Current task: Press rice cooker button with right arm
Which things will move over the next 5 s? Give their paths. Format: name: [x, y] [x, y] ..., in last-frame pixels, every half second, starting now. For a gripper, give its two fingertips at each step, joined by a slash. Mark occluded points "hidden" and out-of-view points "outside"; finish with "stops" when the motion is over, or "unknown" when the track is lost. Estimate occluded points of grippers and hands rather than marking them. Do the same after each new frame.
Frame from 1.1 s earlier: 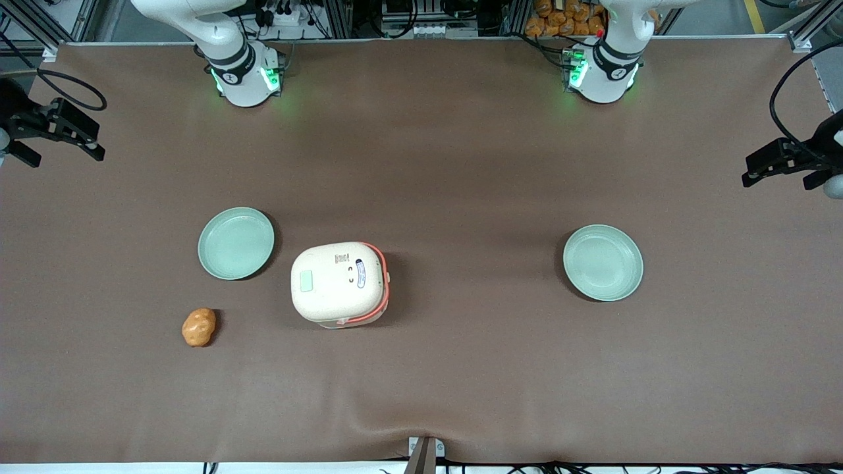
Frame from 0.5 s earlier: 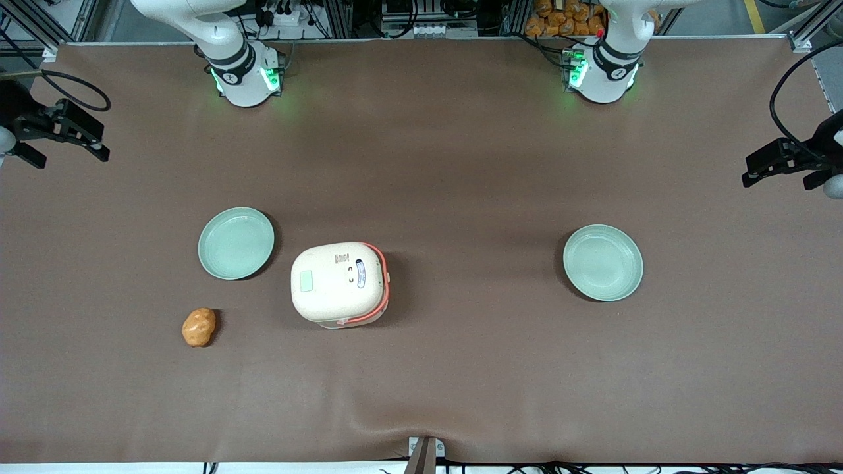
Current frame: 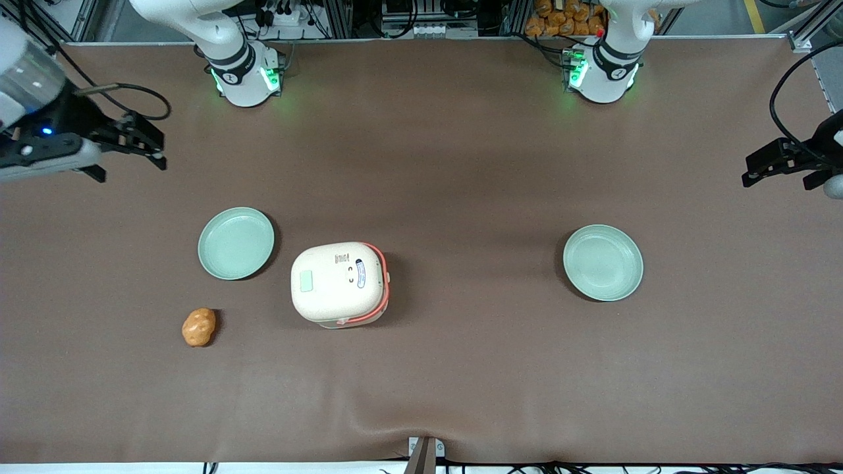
gripper: [112, 179]/[167, 168] [208, 194]/[261, 188] [255, 235]/[303, 231] [281, 263]/[312, 260] [293, 272]/[298, 272] [299, 281]/[300, 281] [302, 286]/[302, 286] [303, 286]/[303, 286] [303, 286]/[304, 286] [305, 287]/[305, 287] [295, 283]/[303, 282]

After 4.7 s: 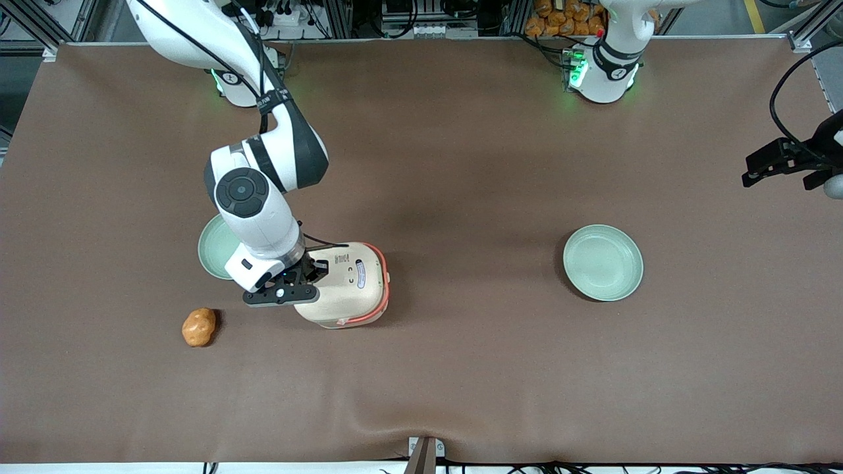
gripper: [305, 287]/[306, 287] [268, 267]/[285, 266] [136, 223]/[190, 214] [33, 190]/[91, 182] [35, 166]/[90, 159] [34, 162]/[91, 156] [20, 161]/[80, 155] stops

